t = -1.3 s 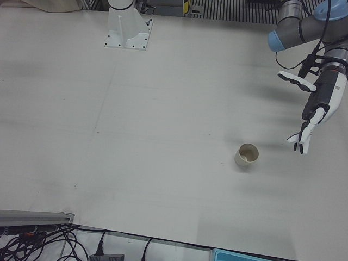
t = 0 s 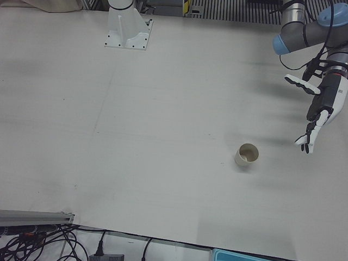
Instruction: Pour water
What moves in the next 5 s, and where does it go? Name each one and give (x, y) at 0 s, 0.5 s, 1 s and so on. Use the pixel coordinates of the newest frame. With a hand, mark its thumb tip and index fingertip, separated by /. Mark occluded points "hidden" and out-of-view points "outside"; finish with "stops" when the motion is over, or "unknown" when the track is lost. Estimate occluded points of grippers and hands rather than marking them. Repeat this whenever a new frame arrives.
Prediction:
beige cup: (247, 155) (247, 155) (247, 155) (247, 155) (247, 155) (247, 155) (247, 155) (245, 154) (243, 153) (241, 153) (229, 151)
right robot hand: (285, 77)/(295, 143) (275, 95)/(287, 155) (265, 113)/(278, 167) (255, 129)/(270, 178) (251, 133)/(264, 181) (246, 137)/(258, 185) (242, 140)/(252, 184) (237, 141)/(241, 169) (234, 142)/(235, 163) (231, 144)/(233, 163) (219, 141)/(221, 160)

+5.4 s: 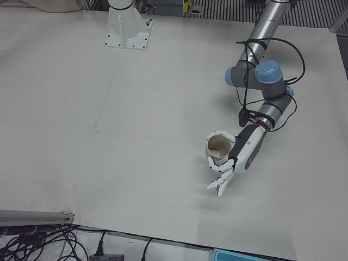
beige cup: (218, 148) (219, 147) (221, 147) (224, 146) (226, 145) (217, 143) (190, 138) (163, 134) (131, 122) (92, 103) (58, 87)
right robot hand: (207, 138)/(209, 158) (208, 137)/(211, 157) (210, 137)/(213, 157) (212, 136)/(216, 156) (215, 136)/(219, 155) (207, 133)/(209, 153) (182, 128)/(180, 148) (157, 122)/(152, 143) (128, 111)/(119, 131) (94, 94)/(80, 113) (64, 79)/(44, 98)

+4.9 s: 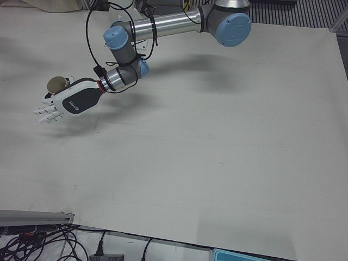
beige cup: (59, 87) (51, 91) (60, 99) (104, 116) (145, 124) (184, 127) (223, 131) (233, 135) (234, 139) (233, 143) (223, 144)
right robot hand: (65, 79)/(45, 97) (57, 82)/(36, 102) (64, 88)/(44, 110) (103, 103)/(91, 125) (141, 112)/(133, 133) (177, 117)/(174, 136) (213, 122)/(214, 139) (224, 126)/(225, 143) (225, 130)/(225, 148) (225, 134)/(225, 152) (216, 135)/(214, 152)

